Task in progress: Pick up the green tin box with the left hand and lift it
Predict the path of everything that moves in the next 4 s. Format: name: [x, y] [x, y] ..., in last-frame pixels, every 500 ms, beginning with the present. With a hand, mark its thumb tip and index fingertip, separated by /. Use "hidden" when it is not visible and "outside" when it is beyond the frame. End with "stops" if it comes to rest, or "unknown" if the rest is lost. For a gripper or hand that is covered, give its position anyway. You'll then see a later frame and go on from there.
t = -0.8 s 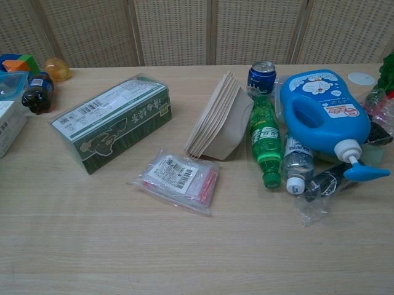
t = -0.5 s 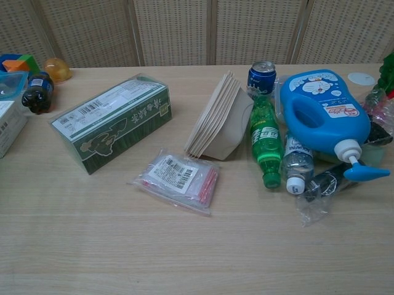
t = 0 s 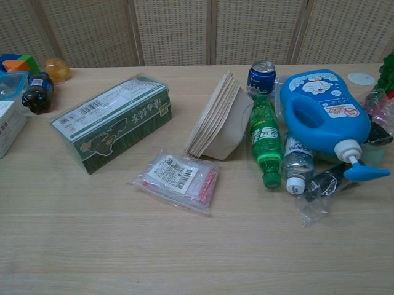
green tin box: [113, 122] [113, 122] [113, 122] [113, 122] [113, 116] [112, 99] [106, 50] [113, 1] hidden
left robot hand: outside [84, 104]/[78, 55] [102, 118]/[91, 73] [113, 132]/[100, 89] [115, 125]/[105, 84] [114, 105]/[108, 63] [110, 56]/[105, 10] outside outside

